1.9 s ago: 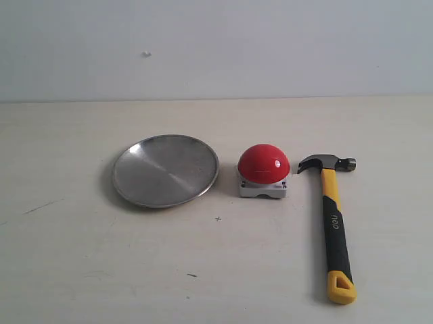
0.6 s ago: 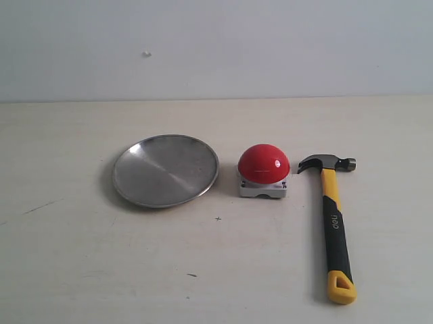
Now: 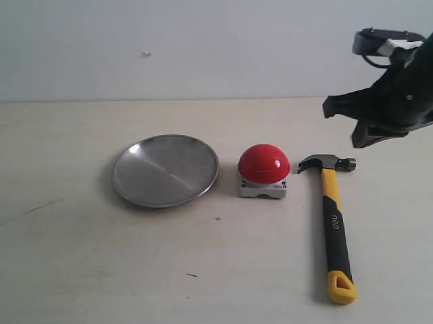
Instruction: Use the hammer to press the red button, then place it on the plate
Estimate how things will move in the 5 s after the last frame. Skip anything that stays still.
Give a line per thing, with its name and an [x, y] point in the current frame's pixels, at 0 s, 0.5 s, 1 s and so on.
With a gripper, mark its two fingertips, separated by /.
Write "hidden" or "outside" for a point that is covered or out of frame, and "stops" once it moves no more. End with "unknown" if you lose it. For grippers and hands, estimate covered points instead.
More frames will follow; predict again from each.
yellow and black claw hammer: [334, 224] [334, 224] [334, 224] [334, 224] [338, 224] [346, 187] [390, 146] [426, 126] [432, 120] stops
robot's right gripper: [355, 143]/[355, 143] [318, 170]/[342, 172] [318, 186]/[351, 188] [315, 192]/[346, 193] [319, 192]/[337, 193] [318, 155]/[336, 157] [361, 93]/[383, 93] outside outside outside outside

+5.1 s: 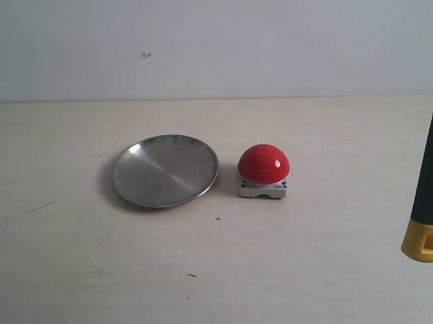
yellow and black claw hammer: [432, 118] [432, 117] [432, 115] [432, 114] [432, 114] [428, 107] [389, 100] [331, 96] [272, 92] [251, 100] [239, 110]
robot's left gripper: outside [42, 47]/[40, 50] [351, 123]/[394, 169] [395, 105]/outside outside [425, 150]/outside outside [368, 98]/[389, 102] [252, 120]/[268, 125] [222, 137]/[237, 146] [220, 142]/[235, 152]
robot's right gripper: outside outside outside outside outside outside outside [422, 40]/outside outside outside outside

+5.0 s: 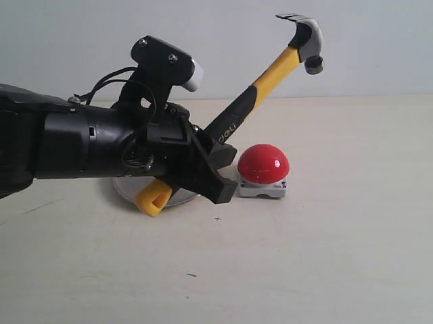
yellow and black claw hammer: [239, 110] [224, 130] [213, 148] [217, 159] [218, 175] [210, 158] [189, 92] [119, 70] [93, 69] [84, 76] [75, 104]
robot's left gripper: [220, 142]/[235, 152] [217, 179]/[230, 190] [197, 171]/[211, 181] [199, 192]/[213, 202] [198, 176]/[212, 184] [204, 186]/[218, 195] [173, 120]/[190, 128] [119, 101]/[135, 102] [88, 87]/[100, 85] [100, 111]/[109, 111] [71, 138]/[83, 139]

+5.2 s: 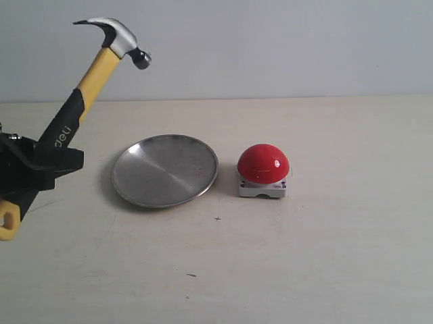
yellow and black claw hammer: [72, 118] [117, 105] [162, 111] [177, 127] [170, 149] [161, 159] [159, 164] [159, 164] [164, 167] [168, 169] [168, 169]
robot's left gripper: [71, 153]/[83, 156] [115, 137]/[130, 139] [175, 153]/[188, 151] [181, 160]/[189, 153] [179, 179]/[187, 172] [166, 183]/[176, 179] [164, 188]/[174, 184] [164, 189]/[174, 185] [162, 186]/[181, 178] [122, 145]/[123, 145] outside

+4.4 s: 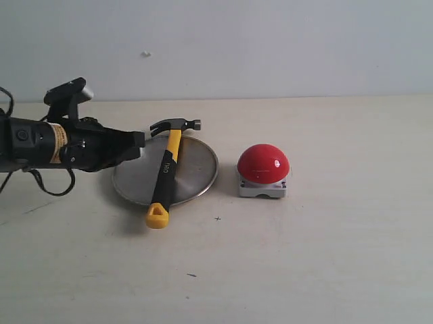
robot's left gripper: [139, 152]/[139, 152] [6, 124]/[6, 124] outside outside stops

